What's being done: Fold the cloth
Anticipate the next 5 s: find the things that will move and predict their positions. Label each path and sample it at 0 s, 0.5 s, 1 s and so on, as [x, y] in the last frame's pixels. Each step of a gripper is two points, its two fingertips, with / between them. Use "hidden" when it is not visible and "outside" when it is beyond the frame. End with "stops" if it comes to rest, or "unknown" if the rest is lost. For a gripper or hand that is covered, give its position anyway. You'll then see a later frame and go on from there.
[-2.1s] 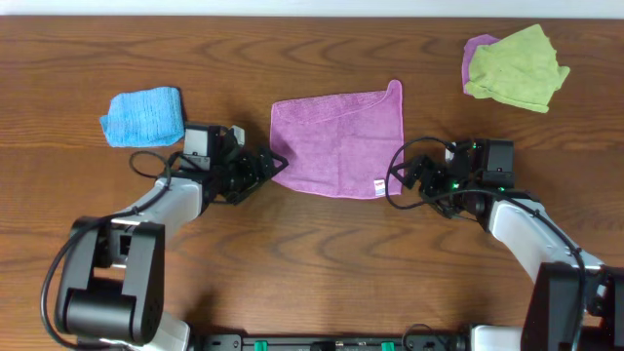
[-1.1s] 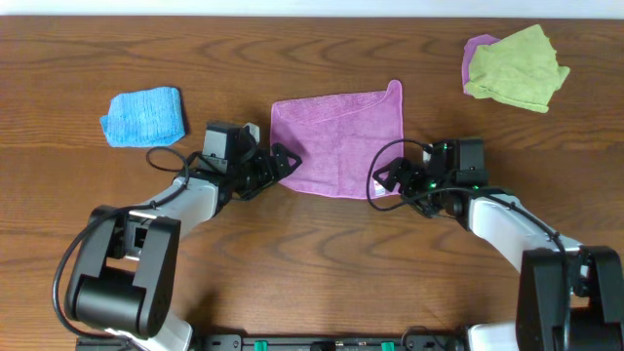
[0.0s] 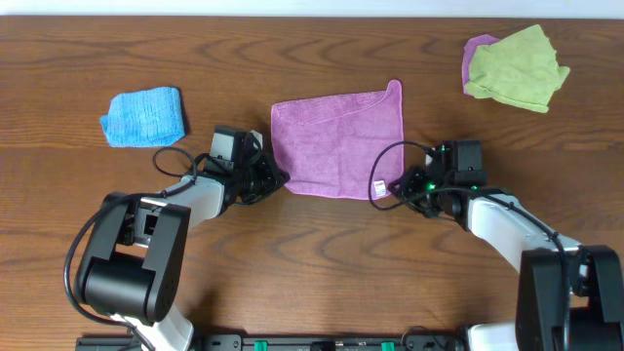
purple cloth with a white tag: [338, 145] [338, 146] [338, 147] [336, 156] [335, 177] [338, 181] [340, 178] [342, 176] [342, 172] stops
robot's left gripper: [288, 177]/[288, 177] [288, 177]/[288, 177] [288, 177]/[288, 177] [289, 195]/[290, 195] [282, 221]/[283, 220] [279, 221]/[280, 221] [279, 229]/[280, 228] [282, 190]/[282, 190] [275, 164]/[276, 164] [278, 159]/[279, 158] [280, 153]/[281, 153]
robot's right gripper: [389, 187]/[394, 191] [393, 183]/[402, 190] [395, 186]/[396, 187] [394, 199]/[394, 199] [402, 213]/[402, 213] [407, 221]/[407, 221] [410, 228]/[410, 228] [413, 198]/[413, 198] [406, 177]/[406, 177] [405, 175]/[405, 175] [408, 171]/[408, 171]

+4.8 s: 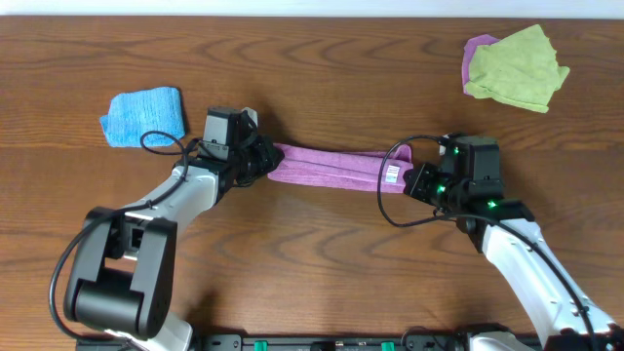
robot's left gripper: [279, 154]/[280, 153] [281, 153]/[282, 152] [278, 153]/[281, 151] [260, 147]/[289, 129] [260, 151]/[291, 132] [292, 135]/[294, 134] [290, 143]/[290, 143] [294, 157]/[295, 157] [292, 161]/[293, 161] [291, 164]/[292, 164] [290, 168]/[290, 168]
robot's right gripper: [408, 174]/[408, 174] [407, 168]/[407, 168] [411, 161]/[411, 161] [406, 149]/[436, 162] [411, 173]/[445, 195] [409, 199]/[440, 227] [405, 192]/[433, 221] [401, 182]/[426, 210] [396, 172]/[418, 198] [391, 173]/[404, 187] [398, 188]/[398, 188]

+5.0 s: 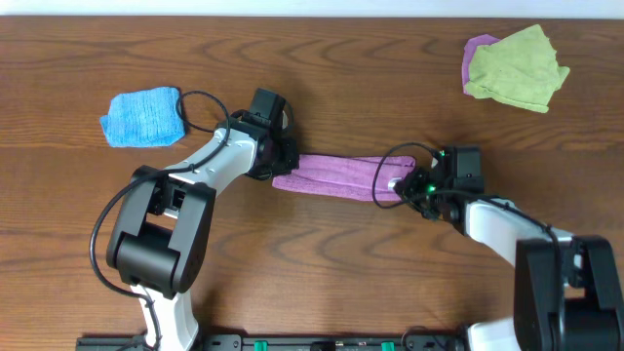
purple cloth with a white tag: [343, 176] [343, 173] [336, 168] [326, 170] [316, 172] [305, 173] [291, 170] [282, 168] stops
robot's left gripper: [290, 168]/[290, 168] [290, 168]/[291, 168] [290, 168]/[291, 168] [290, 168]/[291, 168] [286, 164]/[286, 164] [268, 148]/[268, 147] [253, 146]/[254, 146] [225, 139]/[226, 139] [224, 140]/[225, 140] [215, 143]/[215, 143] [210, 143]/[211, 143]
robot's right gripper: [398, 188]/[398, 188] [395, 173]/[395, 173] [364, 156]/[364, 156] [337, 163]/[337, 163] [333, 161]/[333, 161] [319, 163]/[319, 163] [298, 154]/[298, 154] [280, 161]/[280, 161] [269, 162]/[269, 162] [255, 169]/[255, 169] [235, 175]/[268, 165]

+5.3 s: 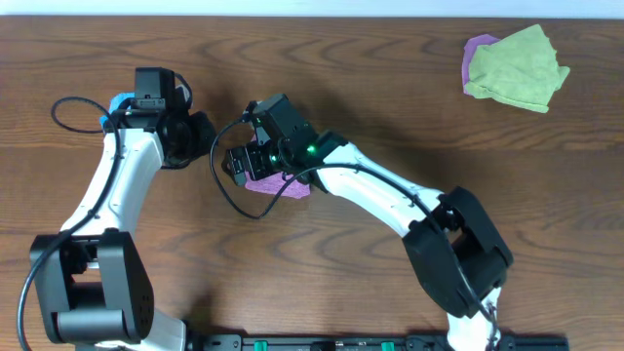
robot's left gripper: [209, 143]/[210, 143] [193, 140]/[201, 135] [178, 152]/[217, 131] [174, 151]/[213, 129] [167, 180]/[209, 156] [179, 227]/[214, 199] [213, 221]/[230, 189] [241, 205]/[253, 173] [249, 202]/[260, 170] [251, 192]/[261, 159] [259, 184]/[267, 162]
robot's right gripper: [224, 166]/[263, 154] [285, 151]/[328, 139] [395, 153]/[450, 142] [458, 220]/[519, 221] [474, 227]/[527, 251] stops

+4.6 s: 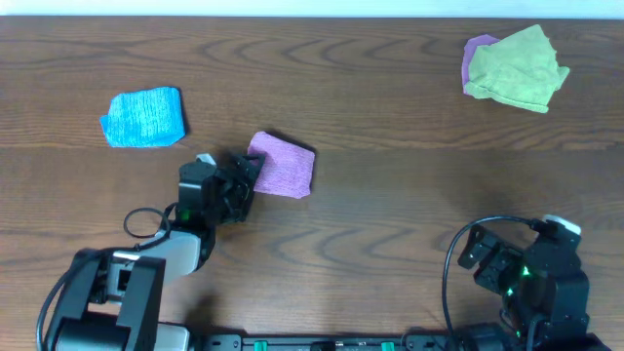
purple cloth with a white tag: [278, 166] [284, 163] [284, 165] [286, 159] [272, 134] [229, 100] [199, 83] [169, 66] [151, 60] [152, 70] [153, 81]
robot's left gripper: [253, 189]/[263, 157] [258, 184]/[266, 164] [261, 176]/[263, 170] [272, 163]/[272, 163] [254, 133]/[255, 133] [205, 89]/[206, 88] [159, 79]/[160, 79] [152, 61]/[152, 61] [134, 61]/[135, 60] [138, 66]/[138, 65] [137, 82]/[138, 82]

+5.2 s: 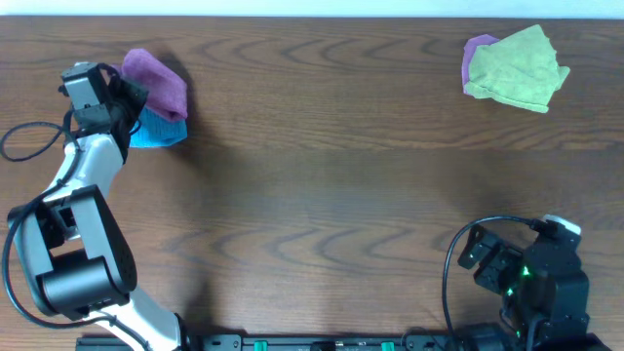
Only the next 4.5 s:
purple cloth with a white tag: [153, 85] [146, 89] [142, 84] stops
robot's left gripper: [134, 89]/[135, 88] [112, 116]/[125, 86] [111, 121]/[124, 91] [118, 100]/[134, 68] [109, 83]/[137, 61] [125, 142]/[159, 123] [130, 201]/[182, 194] [150, 230]/[205, 234] [163, 245]/[211, 244] [159, 249]/[206, 247]

